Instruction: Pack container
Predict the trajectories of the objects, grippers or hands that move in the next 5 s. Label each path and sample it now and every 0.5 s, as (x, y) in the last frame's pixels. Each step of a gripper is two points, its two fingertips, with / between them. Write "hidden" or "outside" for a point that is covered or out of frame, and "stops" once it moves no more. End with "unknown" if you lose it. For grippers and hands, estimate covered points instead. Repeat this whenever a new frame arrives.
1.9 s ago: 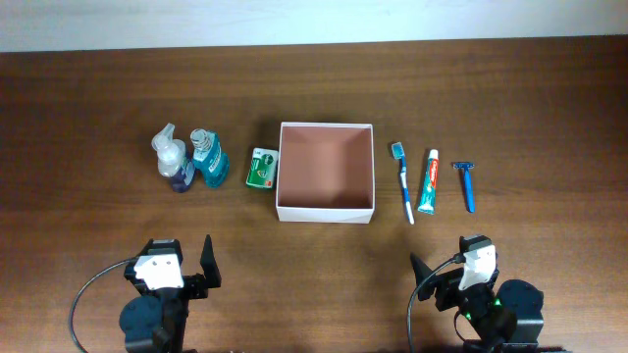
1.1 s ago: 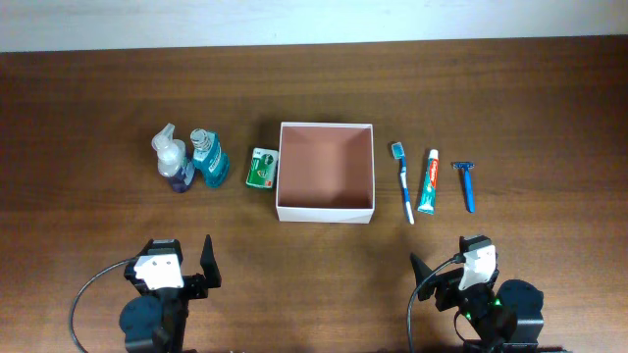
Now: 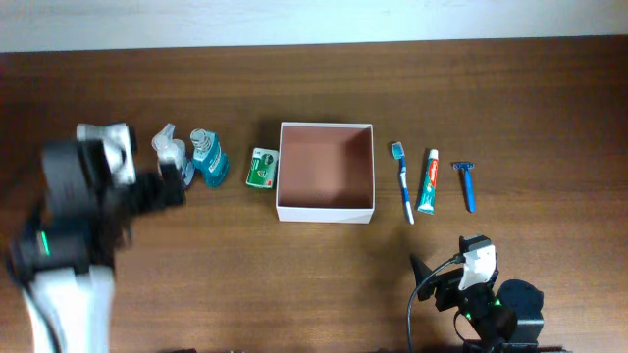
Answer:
clear pump bottle with dark blue liquid: (174, 161) (174, 161) (174, 161) (169, 163) (166, 168) (167, 174) (168, 177) (169, 178) (155, 152) (192, 107) (303, 122)
robot's left gripper: (118, 185)/(175, 173) (107, 131)/(161, 123) (133, 137)/(171, 137) (153, 146)/(172, 146) (149, 153)/(179, 153) (156, 165)/(174, 164) (154, 173)/(178, 171) (156, 174)/(176, 173) (149, 162)/(167, 160) (166, 86)/(188, 87) (309, 100)/(327, 108)

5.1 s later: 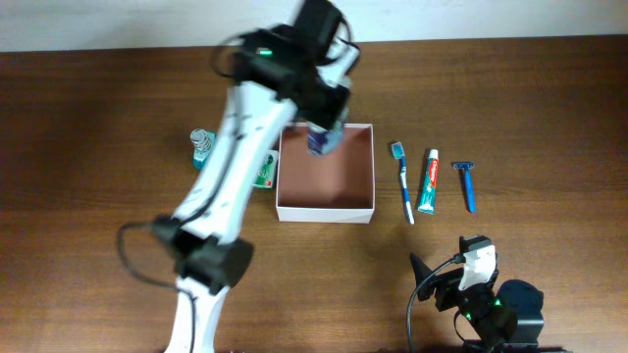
clear pump bottle with dark blue liquid: (327, 127) (360, 136) (354, 140) (348, 144) (345, 146) stops
teal mouthwash bottle: (210, 159) (210, 159) (210, 159) (210, 159) (210, 159) (209, 153) (228, 142) (279, 142) (297, 148) stops
robot's left gripper: (325, 110)/(342, 118) (353, 131)/(355, 133) (335, 127)/(353, 136) (186, 89)/(225, 91) (187, 137)/(221, 137) (201, 162)/(217, 163) (233, 115)/(251, 118) (290, 129)/(307, 132) (280, 145)/(314, 150) (280, 120)/(329, 126) (334, 118)/(375, 129)

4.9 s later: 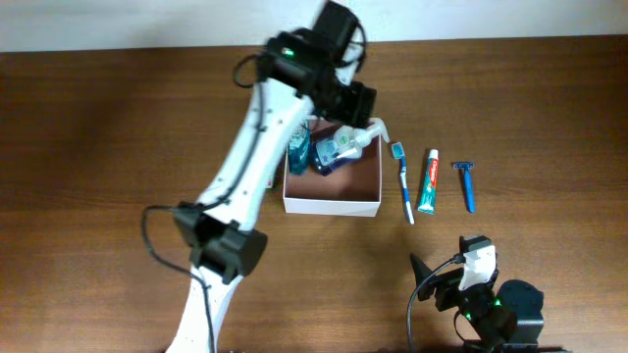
clear pump bottle with dark blue liquid: (343, 147) (343, 147) (343, 147) (343, 147) (343, 145) (341, 144) (337, 142) (332, 138) (330, 132) hidden (350, 160)
teal mouthwash bottle: (299, 146) (299, 145) (299, 145) (299, 145) (299, 145) (296, 144) (293, 142) (285, 139) stops
open white box with brown interior: (334, 166) (334, 166) (334, 166) (334, 166) (334, 166) (332, 165) (328, 165) (318, 163) stops
robot's left gripper: (325, 109)/(368, 117) (349, 119)/(388, 135) (363, 120)/(399, 138) (371, 128)/(394, 142) (376, 127)/(389, 135) (365, 132)/(388, 147) (370, 140)/(380, 146) (362, 144)/(370, 149) (362, 134)/(368, 138) (361, 131)/(368, 134) (379, 127)/(383, 128)

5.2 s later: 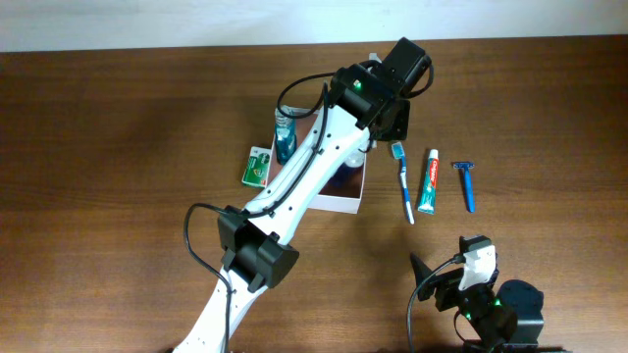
clear pump bottle with dark blue liquid: (350, 160) (349, 160) (349, 160) (348, 160) (350, 155) (350, 154) hidden hidden hidden hidden (335, 156)
robot's left gripper: (379, 128)/(384, 128) (354, 123)/(384, 128) (350, 122)/(380, 129) (351, 130)/(380, 140) (360, 136)/(388, 148) (357, 136)/(381, 148) (363, 138)/(377, 145) (357, 140)/(371, 147) (349, 129)/(364, 134) (355, 127)/(371, 131) (333, 115)/(365, 120)

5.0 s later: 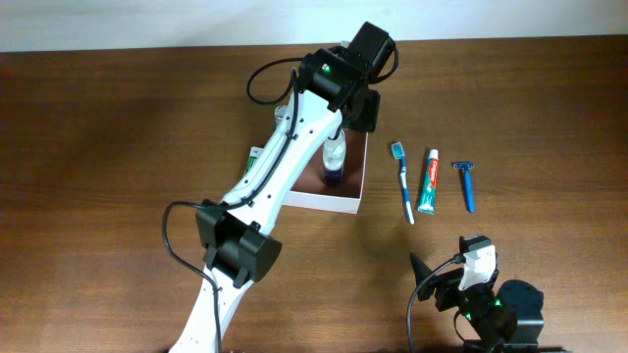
clear pump bottle with dark blue liquid: (335, 156) (335, 156) (335, 156) (339, 152) (345, 146) (351, 141) (352, 140) (352, 140) (352, 140) hidden (352, 140)
teal mouthwash bottle: (286, 136) (286, 136) (286, 136) (287, 139) (292, 142) (297, 145) (300, 144) (300, 144) (300, 144) hidden hidden
green soap box: (258, 167) (258, 167) (258, 167) (258, 167) (258, 167) (259, 168) (259, 168) (255, 172) (266, 140) hidden (335, 170)
open white box with brown interior: (317, 161) (317, 161) (317, 161) (323, 158) (331, 155) (337, 153) stops
robot's left gripper: (333, 115)/(365, 120) (294, 110)/(340, 118) (190, 132)/(235, 128) (234, 177)/(268, 173) (259, 182)/(293, 182) (245, 166)/(278, 170) (248, 169)/(280, 173) (250, 178)/(270, 180) (260, 134)/(283, 139) (340, 152)/(357, 169) (323, 144)/(346, 169)

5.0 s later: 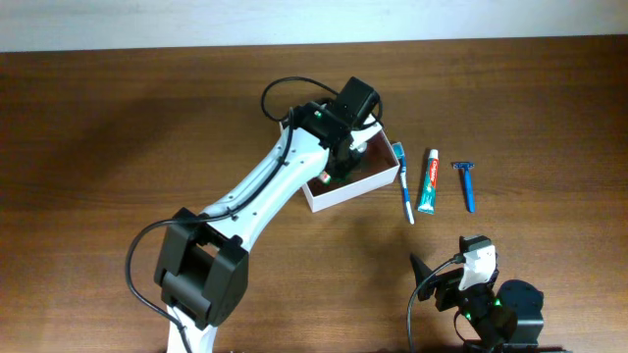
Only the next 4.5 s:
clear pump bottle with dark blue liquid: (352, 140) (352, 140) (352, 140) (352, 140) (352, 140) (352, 140) (348, 144) (340, 153) (335, 157) (330, 159)
teal mouthwash bottle: hidden hidden (300, 144) (300, 144) (300, 144) (300, 144) (297, 142) (289, 138) (286, 136) (284, 134)
green soap box: (335, 170) hidden (332, 177) (332, 177) (332, 177) (332, 177) (324, 179) (308, 181) (300, 181) (293, 180)
open white box with brown interior: (339, 152) (339, 152) (339, 152) (339, 152) (339, 152) (339, 152) (333, 154) (321, 160) (315, 161) (311, 161)
robot's left gripper: (323, 144)/(346, 169) (309, 166)/(348, 196) (218, 172)/(276, 179) (169, 190)/(231, 184) stops
robot's right gripper: (412, 256)/(455, 242) (412, 256)/(455, 242) (412, 256)/(455, 242) (394, 266)/(424, 251) (420, 231)/(459, 231) (413, 148)/(453, 153) (404, 151)/(410, 151) (376, 165)/(376, 165) (371, 162)/(377, 163) (368, 133)/(373, 135)

